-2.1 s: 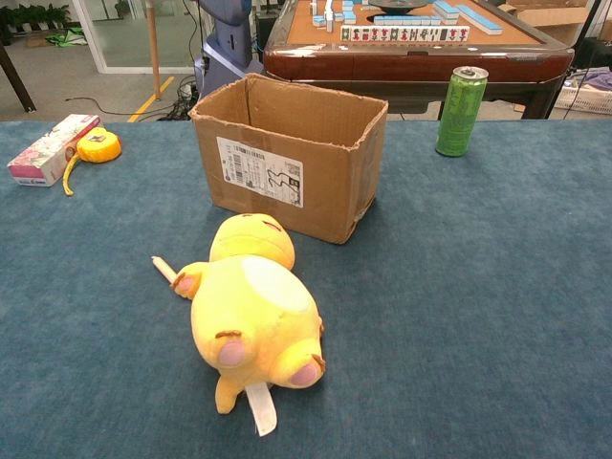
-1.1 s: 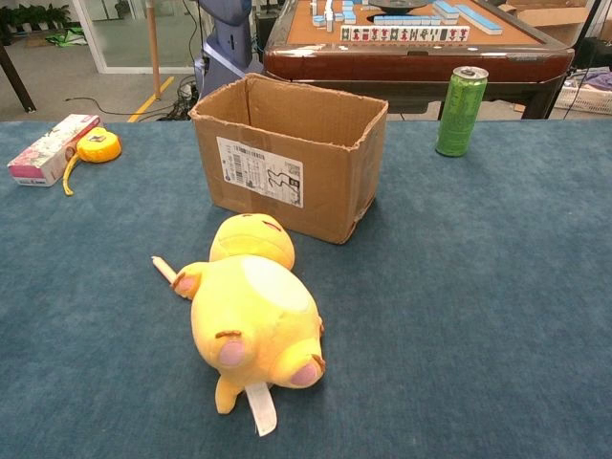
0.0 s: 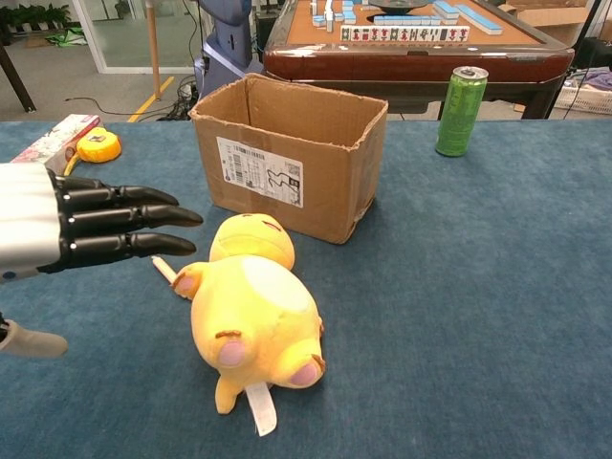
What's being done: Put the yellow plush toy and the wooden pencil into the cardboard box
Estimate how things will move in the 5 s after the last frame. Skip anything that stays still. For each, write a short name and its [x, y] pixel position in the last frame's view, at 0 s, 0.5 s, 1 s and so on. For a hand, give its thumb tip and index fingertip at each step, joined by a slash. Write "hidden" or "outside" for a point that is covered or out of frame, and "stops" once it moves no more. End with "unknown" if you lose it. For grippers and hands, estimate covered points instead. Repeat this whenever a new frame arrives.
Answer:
yellow plush toy: [253, 308] [253, 308] [253, 308] [254, 309] [253, 312] [244, 316] [226, 309] [207, 221] [212, 122] [242, 45] [284, 27]
five-fingered robot hand: [64, 346]/[193, 249] [93, 355]/[230, 290] [139, 347]/[280, 306] [168, 348]/[305, 321] [174, 354]/[299, 331] [187, 354]/[283, 337] [181, 335]/[269, 311] [177, 251]/[250, 199] [195, 149]/[252, 83] [229, 63]/[282, 0] [285, 43]/[325, 0]

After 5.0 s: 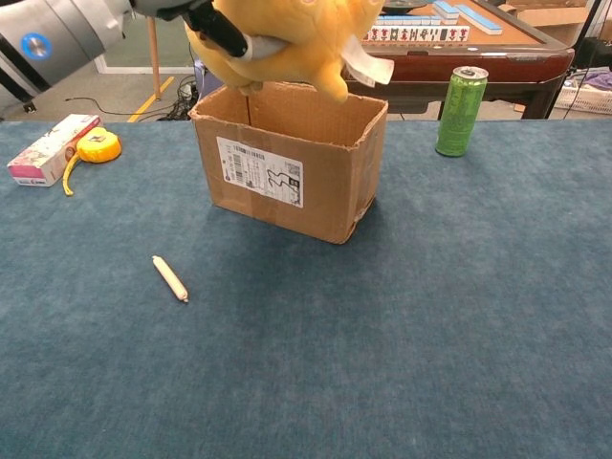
yellow plush toy: [284, 27] [295, 59] [306, 79] [316, 91] [311, 101] [307, 128] stops
five-fingered robot hand: [285, 43]/[325, 0] [304, 73]/[339, 14] [303, 93]/[346, 13] [292, 104]/[348, 0] [272, 97]/[326, 0] [233, 98]/[289, 6] [173, 146]/[244, 34] [114, 206]/[166, 123] [91, 252]/[137, 197] [99, 297]/[157, 247] [122, 302]/[173, 261]

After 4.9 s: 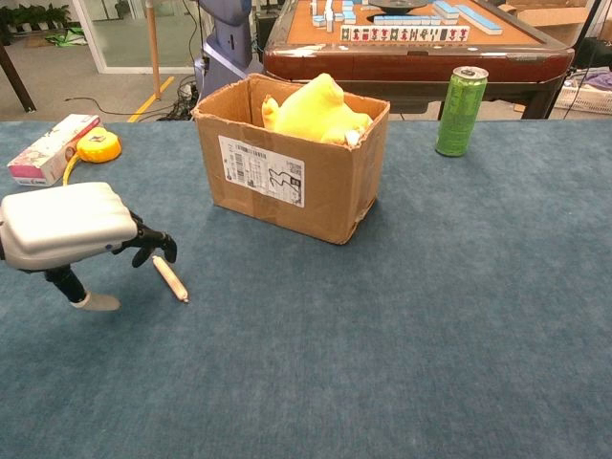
wooden pencil: [170, 278] [170, 278] [170, 278] [170, 278] [170, 278] [169, 280] [168, 280] [158, 283] [141, 272] [120, 226] [117, 144]
five-fingered robot hand: [118, 304]/[171, 260] [137, 296]/[179, 264] [155, 290]/[185, 267] [159, 284]/[183, 264] [156, 287]/[179, 267] [159, 291]/[175, 274] [161, 293]/[177, 279] [159, 293]/[164, 280] [147, 286]/[145, 270] [130, 242]/[124, 224] [132, 162]/[121, 141]

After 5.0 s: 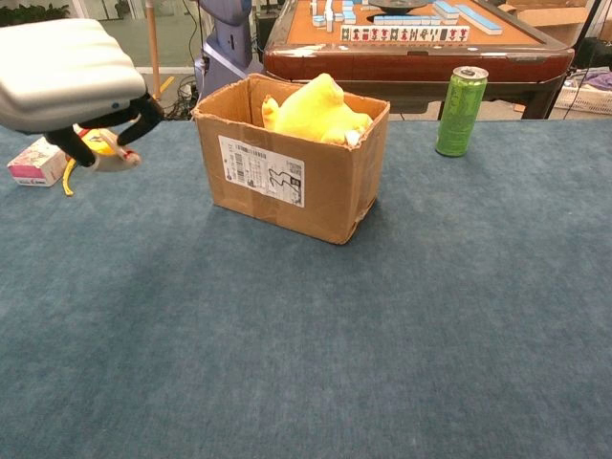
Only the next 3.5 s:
wooden pencil: [117, 144] [187, 91] [251, 81] hidden hidden hidden hidden hidden
five-fingered robot hand: [132, 162]/[121, 141] [202, 107]/[190, 82] [262, 98]/[254, 75] [276, 104]/[296, 72] [273, 110]/[314, 63] [181, 140]/[230, 85] [76, 173]/[123, 116] outside

